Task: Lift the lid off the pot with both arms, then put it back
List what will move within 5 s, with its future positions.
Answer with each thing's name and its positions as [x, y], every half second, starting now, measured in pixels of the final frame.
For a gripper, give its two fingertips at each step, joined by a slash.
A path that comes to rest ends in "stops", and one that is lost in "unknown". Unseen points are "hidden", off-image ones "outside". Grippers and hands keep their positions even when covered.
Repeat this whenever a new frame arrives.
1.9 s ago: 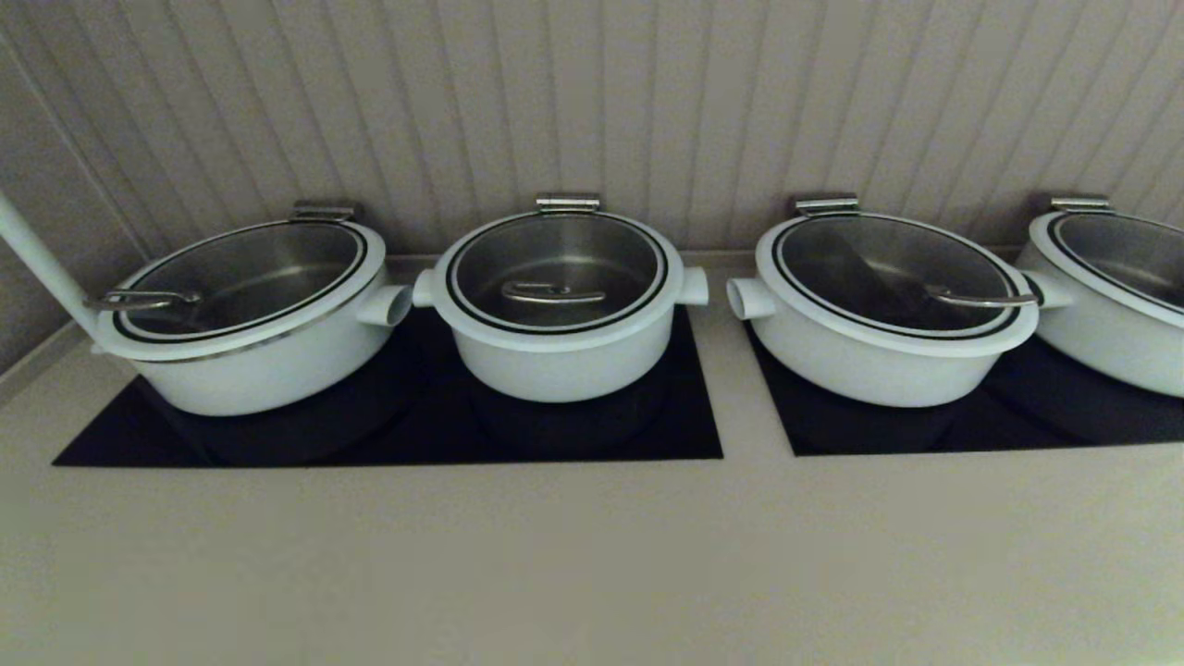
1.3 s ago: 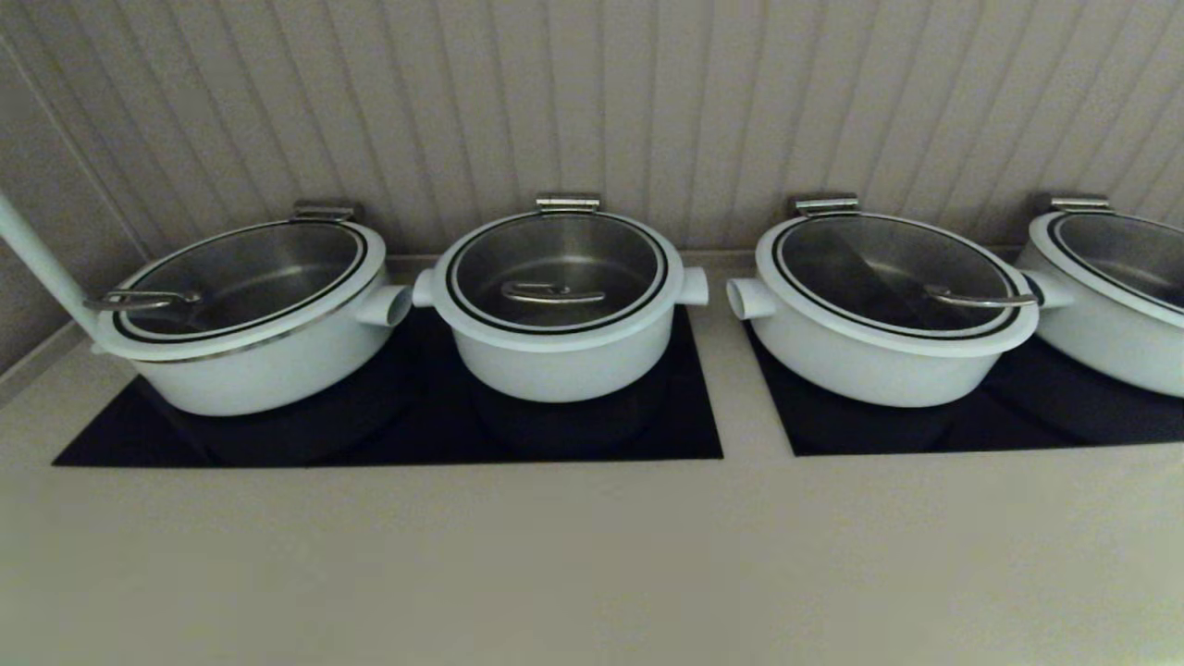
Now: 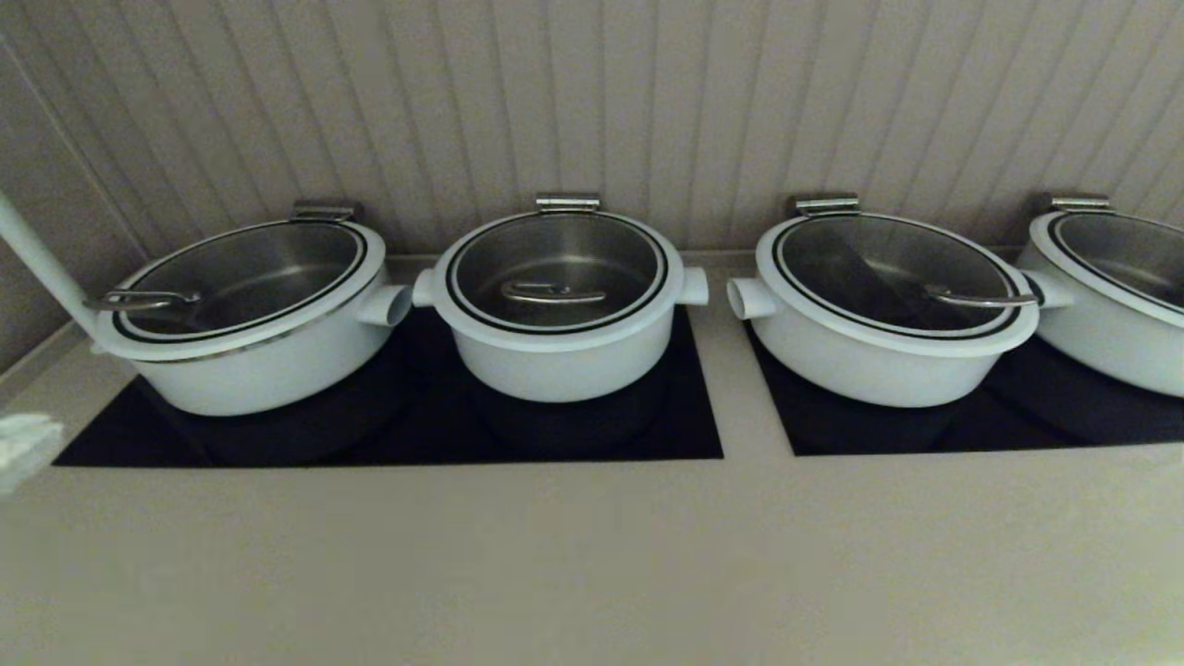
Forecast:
robot's left gripper: [43, 397]/[48, 401] [310, 366]/[313, 368] [444, 346]/[446, 348] [504, 354]/[506, 356] [537, 337]/[539, 339] [551, 330]/[552, 332] [557, 314]/[559, 315] [562, 275]/[564, 276] [560, 258]/[562, 260] [553, 292]/[555, 294] [553, 318]/[555, 320]

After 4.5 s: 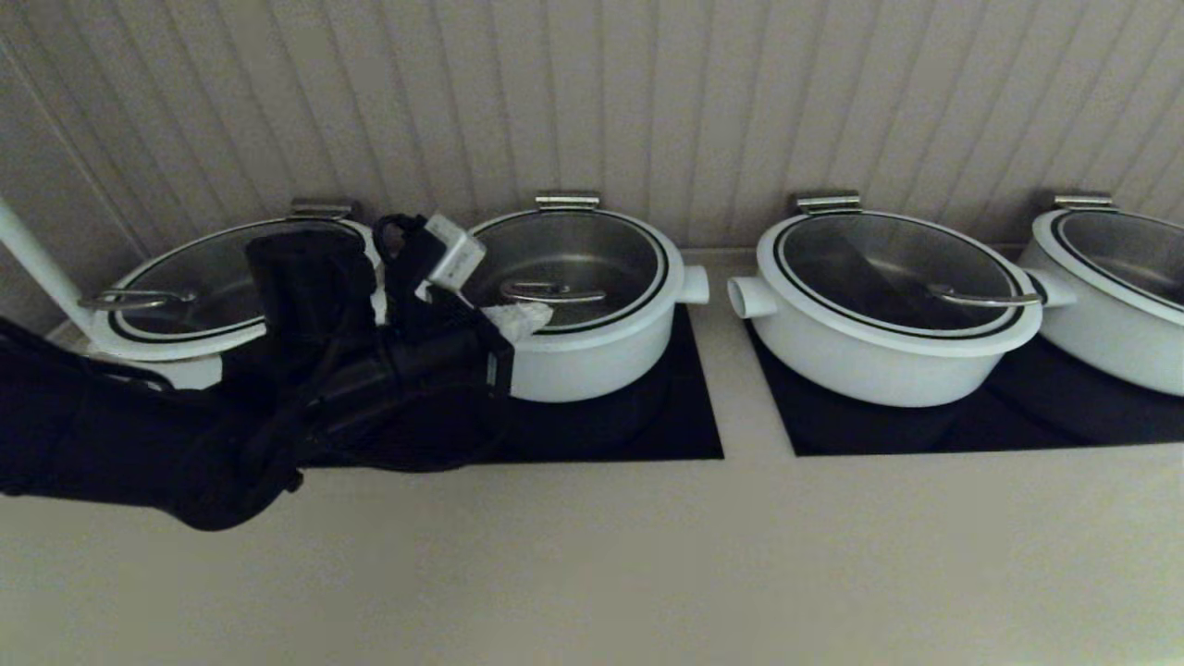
glass pot lid with white rim: [559, 278] [559, 278] [559, 278] [559, 277] [559, 274] [559, 269] [559, 259] [557, 250] stops
robot's left gripper: [552, 297]/[554, 298] [554, 319]/[556, 320] [558, 315]/[560, 316] [563, 295]/[565, 297] [559, 279]/[561, 280] [558, 269]/[560, 270] [561, 238]/[563, 240] [561, 220]/[563, 222] [558, 206]/[561, 207] stops
robot's right gripper: outside outside outside outside outside outside outside outside outside [1169, 519]/[1174, 516] [906, 417]/[909, 414]

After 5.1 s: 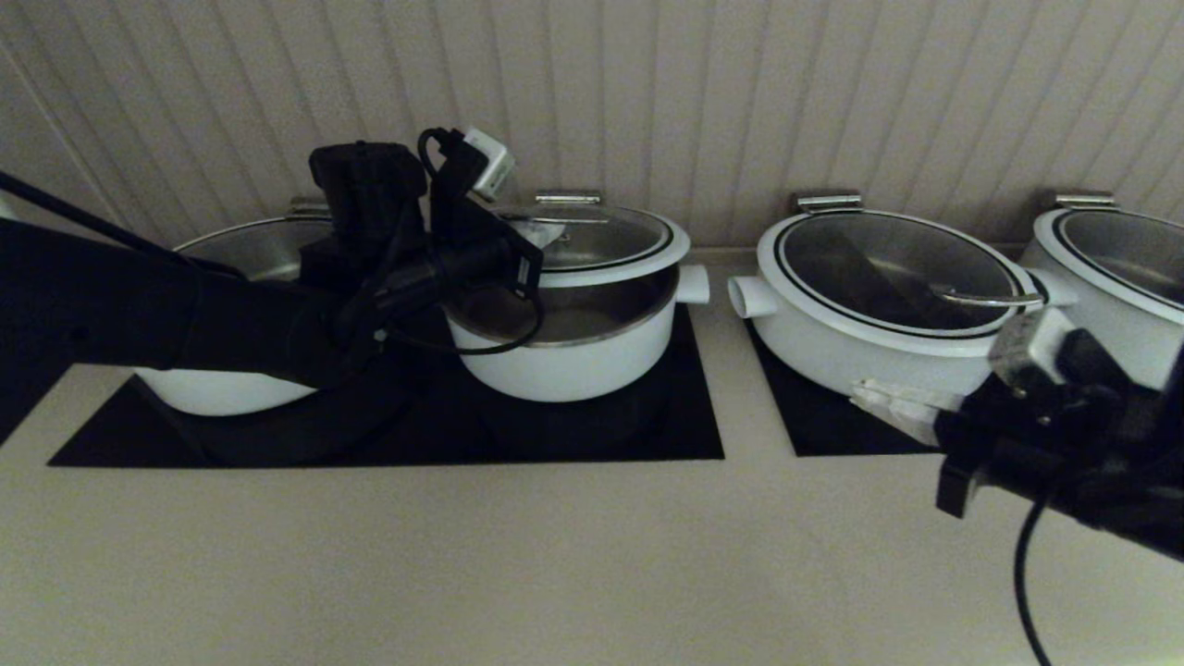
robot's left gripper: [559, 208]/[561, 209] [556, 210]/[559, 212] [552, 213]/[554, 214] [546, 213]/[548, 214] [546, 216]/[548, 218] [546, 217]/[548, 218] [545, 218]/[548, 219] [544, 214]/[546, 216] [537, 231]/[539, 232] [533, 247]/[535, 248] [530, 248]/[532, 250]
robot's right gripper: [851, 399]/[853, 396] [725, 363]/[727, 361] [693, 333]/[695, 331] [674, 312]/[675, 309] [657, 305]/[659, 303] [652, 305]/[654, 303] [647, 294]/[649, 292] [642, 289]/[644, 287] stops

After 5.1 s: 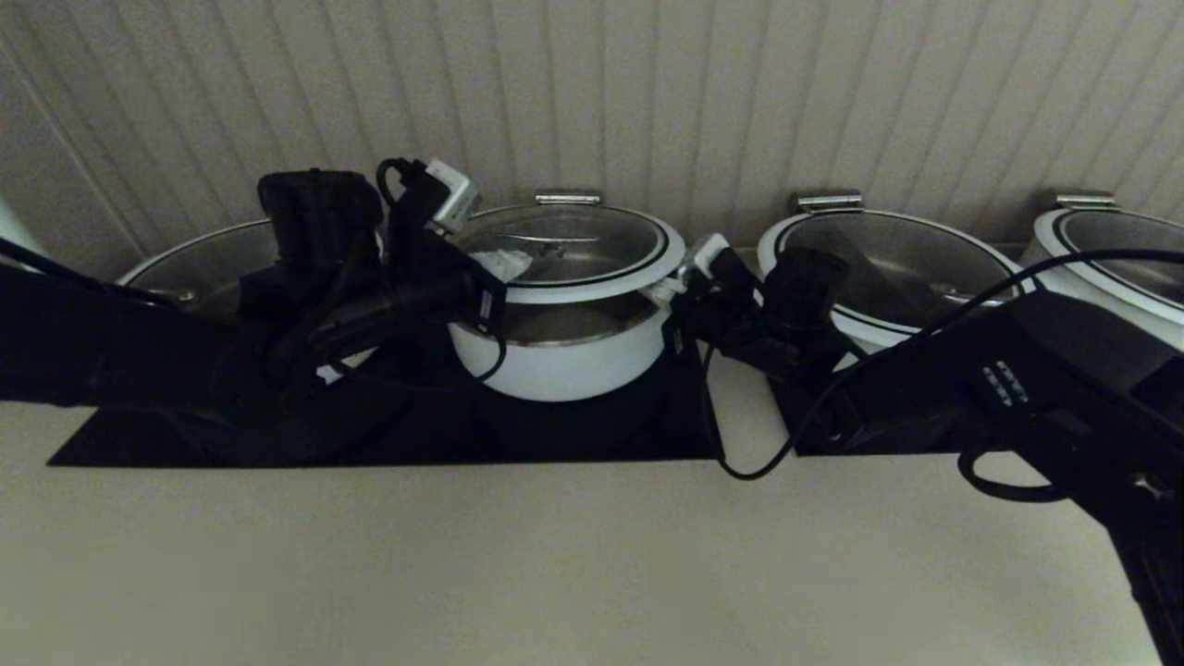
glass pot lid with white rim: [553, 253] [553, 253] [553, 252] [553, 252] [553, 253] [551, 248] [551, 247] [551, 244] [551, 236] stops
robot's left gripper: [528, 244]/[530, 246] [521, 230]/[523, 232] [512, 234]/[514, 235] [494, 228]/[496, 229] [472, 234]/[474, 236] [455, 242]/[458, 244] [426, 233]/[428, 235] [394, 285]/[397, 287] [376, 339]/[379, 341] [414, 315]/[417, 317] [453, 309]/[456, 311]
robot's right gripper: [638, 284]/[640, 282] [639, 282]/[641, 280] [640, 279]/[642, 277] [641, 279]/[643, 277] [645, 279]/[646, 277] [647, 270]/[649, 268] [648, 270]/[650, 268] [650, 265]/[652, 263] [646, 246]/[648, 245] stops

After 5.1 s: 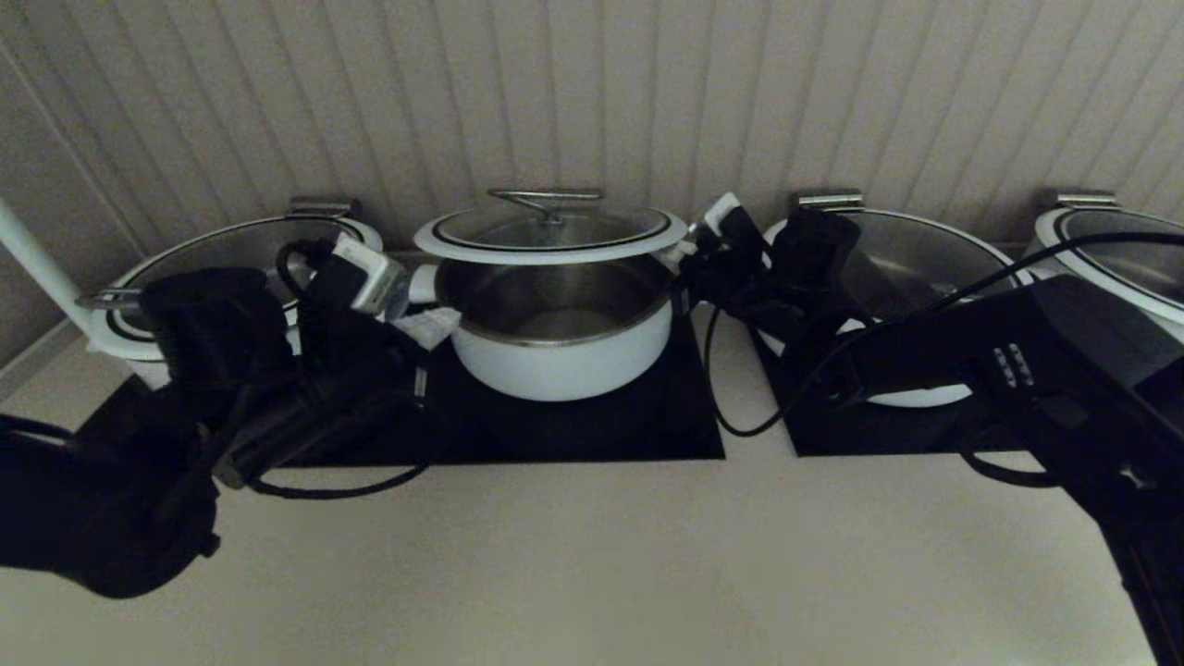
robot's left gripper: [455, 302]/[458, 303] [472, 275]/[475, 276] [478, 264]/[480, 265] [481, 252]/[483, 253] [481, 251]/[483, 252] [480, 250]/[483, 251] [478, 247]/[481, 248] [471, 240]/[473, 241] stops
robot's right gripper: [648, 240]/[649, 238] [646, 235]/[648, 233] [649, 243]/[651, 241] [669, 263]/[671, 261] [717, 282]/[719, 280] [813, 277]/[815, 275] [991, 296]/[994, 295] [1076, 427]/[1080, 425] [1087, 553]/[1090, 551] [1101, 647]/[1104, 645] outside

